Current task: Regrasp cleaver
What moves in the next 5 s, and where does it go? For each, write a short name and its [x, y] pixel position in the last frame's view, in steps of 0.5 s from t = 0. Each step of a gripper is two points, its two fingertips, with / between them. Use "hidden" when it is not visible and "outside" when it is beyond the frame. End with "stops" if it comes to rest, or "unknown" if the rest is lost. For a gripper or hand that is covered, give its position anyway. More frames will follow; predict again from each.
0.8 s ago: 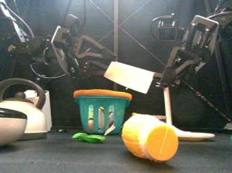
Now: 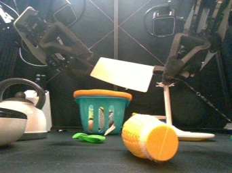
toy cleaver with black handle: [131, 74] [133, 72] [136, 66] [143, 48] [145, 41] [137, 50] [131, 59] [129, 66] [128, 72] [128, 75] [131, 77]
left gripper: [92, 54]/[95, 72] [91, 56]/[95, 75] [89, 57]/[96, 78] [88, 56]/[96, 77] [87, 52]/[95, 72] [88, 43]/[93, 64] [90, 38]/[93, 58] [98, 50]/[97, 64] [104, 61]/[101, 68] [104, 66]/[101, 70] [104, 65]/[101, 69]
right gripper: [166, 78]/[168, 81] [167, 73]/[169, 77] [169, 65]/[171, 69] [177, 42]/[179, 47] [180, 34]/[181, 40] [176, 48]/[175, 53] [172, 60]/[169, 64] [170, 65]/[167, 69] [168, 70]/[166, 73] [172, 74]/[168, 77] [183, 75]/[177, 79]

